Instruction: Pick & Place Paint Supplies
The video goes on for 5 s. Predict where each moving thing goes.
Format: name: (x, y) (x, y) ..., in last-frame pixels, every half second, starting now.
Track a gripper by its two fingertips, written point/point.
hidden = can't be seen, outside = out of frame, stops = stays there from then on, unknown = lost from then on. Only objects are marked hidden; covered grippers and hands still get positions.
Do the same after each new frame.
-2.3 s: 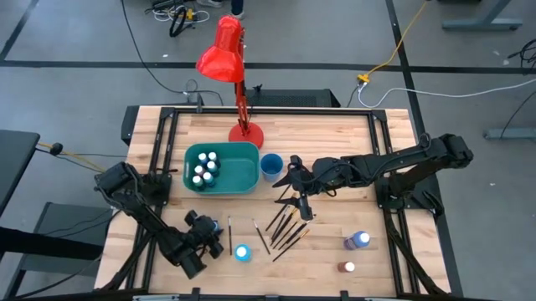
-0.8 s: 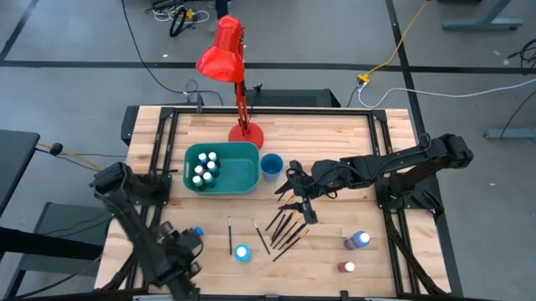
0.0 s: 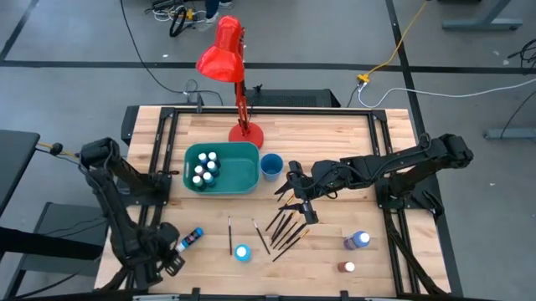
small blue paint bottle: (190, 239) (190, 239) (190, 239) (190, 241) (190, 250) (189, 243) (189, 247) (189, 251) (189, 254) stops
robot's left gripper: (168, 249)/(175, 257) (176, 245)/(183, 252) (178, 245)/(184, 251) (181, 249)/(185, 254) (176, 267)/(181, 271) (177, 248)/(184, 250) (176, 245)/(183, 247) (172, 255)/(179, 258) (177, 258)/(186, 261) (178, 258)/(187, 261) (185, 261)/(193, 264)

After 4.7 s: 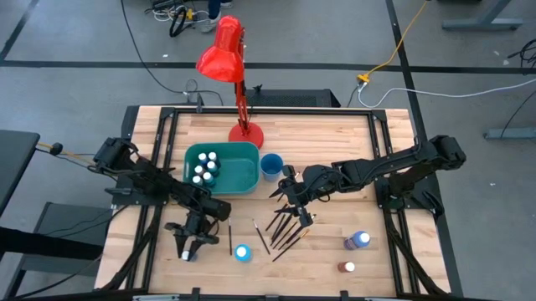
robot's left gripper: (180, 259)/(188, 262) (185, 263)/(193, 266) (196, 246)/(202, 249) (182, 232)/(187, 236) (182, 240)/(186, 245) (185, 234)/(189, 243) (185, 242)/(189, 251) (177, 249)/(185, 258) stops

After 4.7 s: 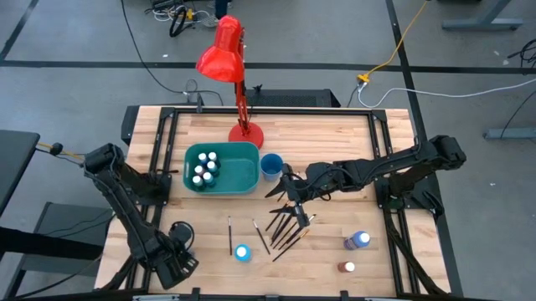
robot's left gripper: (173, 252)/(183, 260) (178, 251)/(187, 260) (183, 253)/(188, 258) (203, 214)/(207, 220) (206, 179)/(209, 185) (202, 180)/(205, 187) (206, 184)/(210, 191) (202, 183)/(207, 192) (204, 175)/(207, 182) (212, 165)/(214, 172) (224, 165)/(226, 172)

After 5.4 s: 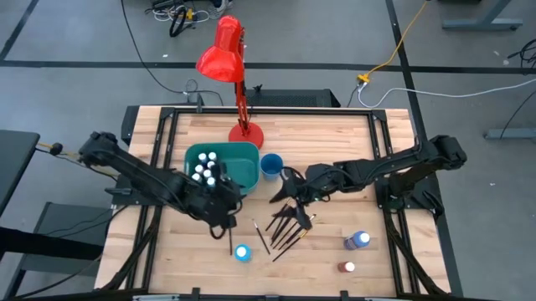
small red-brown paint bottle: (346, 267) (346, 267) (346, 267) (346, 267) (346, 267) (346, 267) (347, 268) (347, 268) (346, 269) (332, 269) (293, 229)
large purple paint bottle: (357, 241) (357, 241) (357, 241) (357, 241) (358, 241) (363, 239) (369, 237) stops
robot's left gripper: (245, 186)/(246, 194) (246, 189)/(247, 196) (246, 188)/(247, 195) (248, 177)/(249, 184) (251, 169)/(253, 177) (254, 180)/(256, 187) stops
robot's right gripper: (273, 217)/(270, 203) (312, 237)/(307, 224) (325, 254)/(315, 240) (345, 272)/(336, 257) (357, 286)/(349, 271) (349, 276)/(343, 262) (350, 281)/(342, 266) (351, 274)/(344, 261) (347, 274)/(342, 266) (333, 276)/(329, 268) (294, 235)/(292, 226)

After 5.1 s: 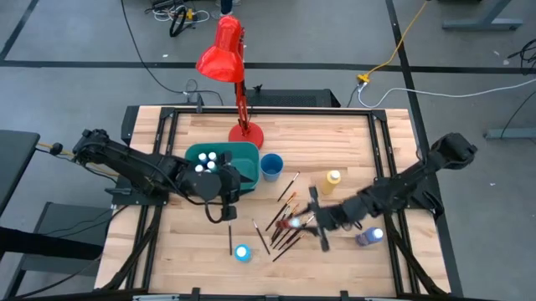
small red-brown paint bottle: (288, 223) (281, 189) (277, 201) (273, 204) (270, 205) (268, 206) hidden hidden hidden hidden hidden
robot's left gripper: (253, 181)/(254, 189) (268, 186)/(271, 193) (270, 185)/(273, 191) (271, 183)/(274, 190) (270, 193)/(272, 199) (270, 194)/(272, 200) (272, 188)/(275, 198) (275, 190)/(276, 201) (271, 199)/(273, 209) stops
robot's right gripper: (289, 227)/(288, 218) (279, 186)/(280, 179) (276, 204)/(276, 196) (264, 209)/(264, 202) (262, 212)/(262, 199) (271, 214)/(270, 199) (295, 215)/(294, 201) (298, 211)/(297, 200) stops

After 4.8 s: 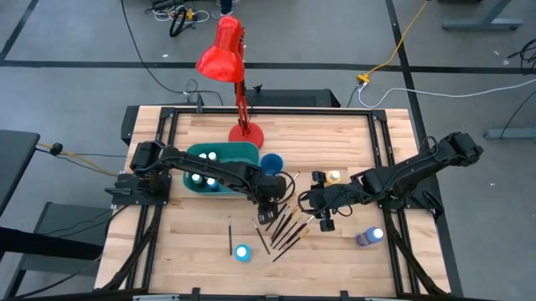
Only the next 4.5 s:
robot's left gripper: (270, 198)/(272, 208) (270, 201)/(270, 211) (270, 201)/(270, 211) (268, 204)/(269, 210) (252, 188)/(253, 196) (236, 154)/(238, 161) (235, 158)/(237, 164) (233, 154)/(235, 161) (227, 151)/(229, 159) (238, 150)/(240, 157)

